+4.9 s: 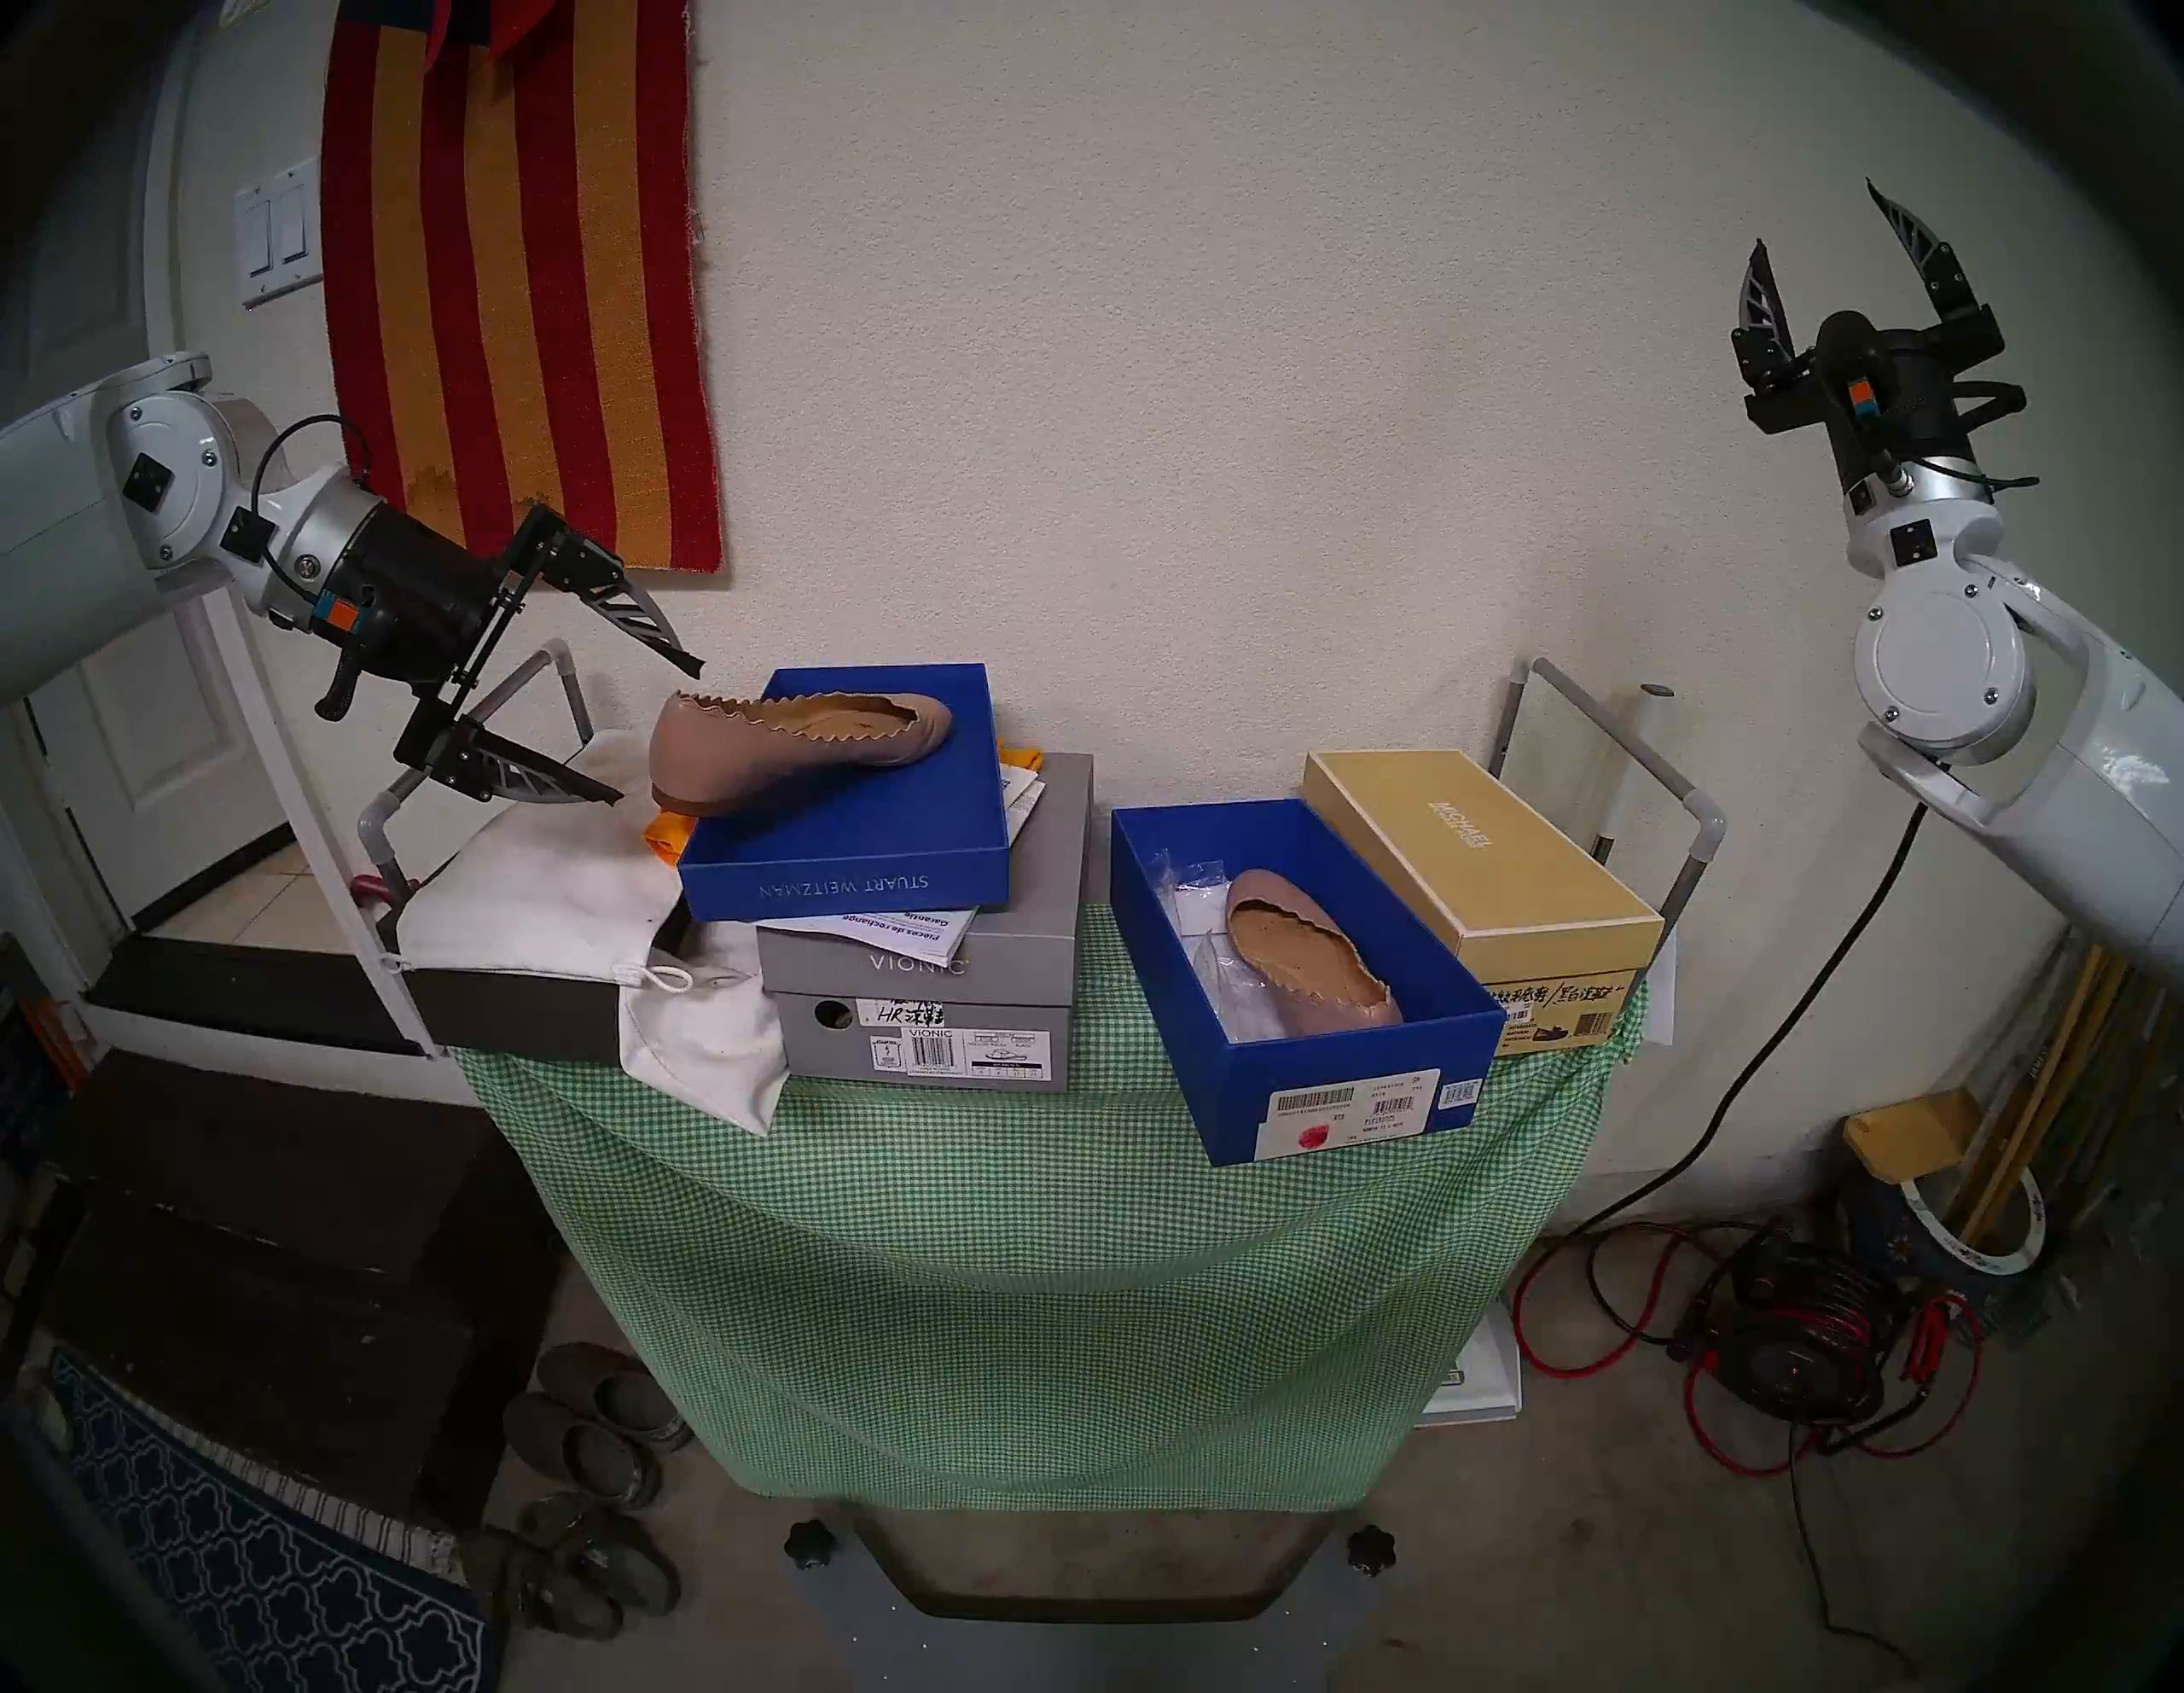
tan flat shoe: (788, 744) (754, 631) (761, 649) (826, 369) (1021, 369) (1217, 369) (1413, 369) (1364, 549) (1314, 601) (1293, 646) (1282, 693)
robot's left gripper: (680, 665)/(608, 785) (729, 726)/(641, 829) (691, 766)/(685, 773) (756, 509)/(750, 516) (982, 343)/(976, 353) (1293, 306)/(1287, 319) (1466, 378)/(1464, 390) (1417, 557)/(1414, 568) (1346, 615)/(1340, 624) (1312, 641)/(1307, 650) (1304, 741)/(1299, 749)

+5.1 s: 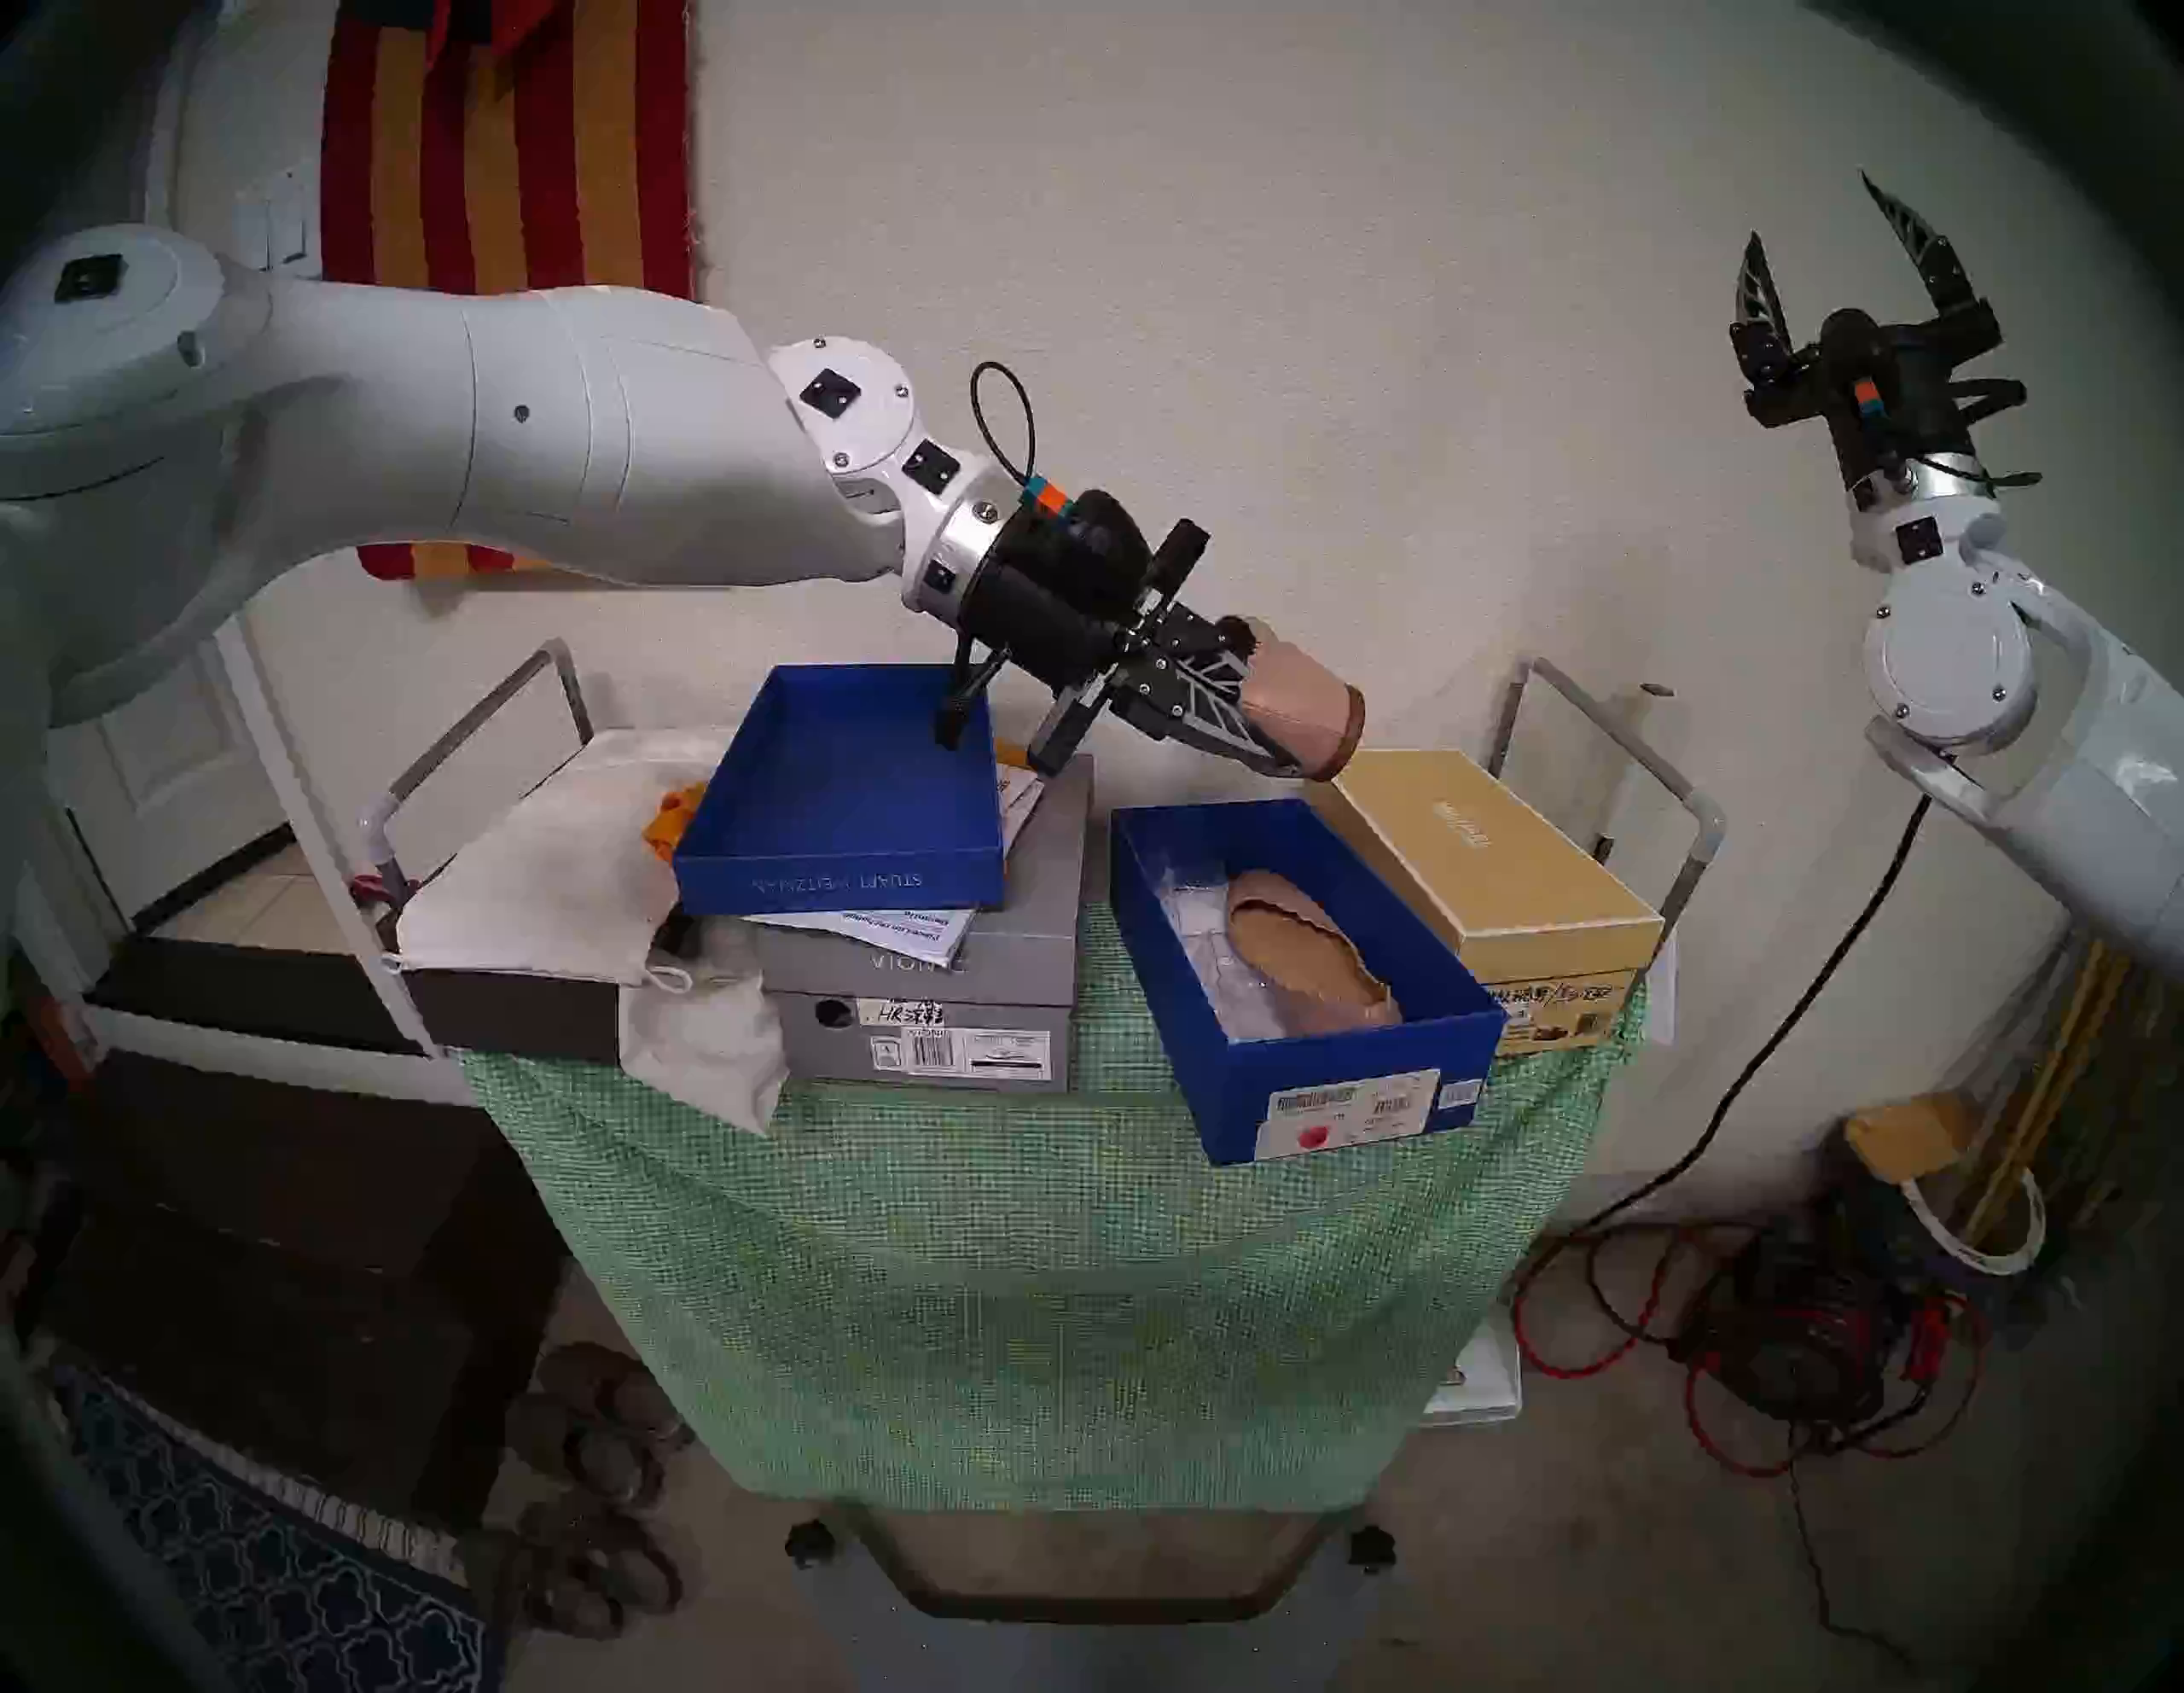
tan flat shoe: (1280, 700) (1270, 765) (1264, 813) (1263, 847) (1260, 897) (1245, 930) stops
robot's left gripper: (1295, 743)/(1291, 751) (1275, 819)/(1270, 826) (1269, 887)/(1265, 894) (1268, 912)/(1263, 919) (1276, 976)/(1271, 983) (1249, 962)/(1244, 968) (1276, 859)/(1215, 962) (1269, 814)/(1212, 920) (1200, 553)/(1154, 664) (1144, 332)/(1132, 455) (1075, 127)/(1106, 250)

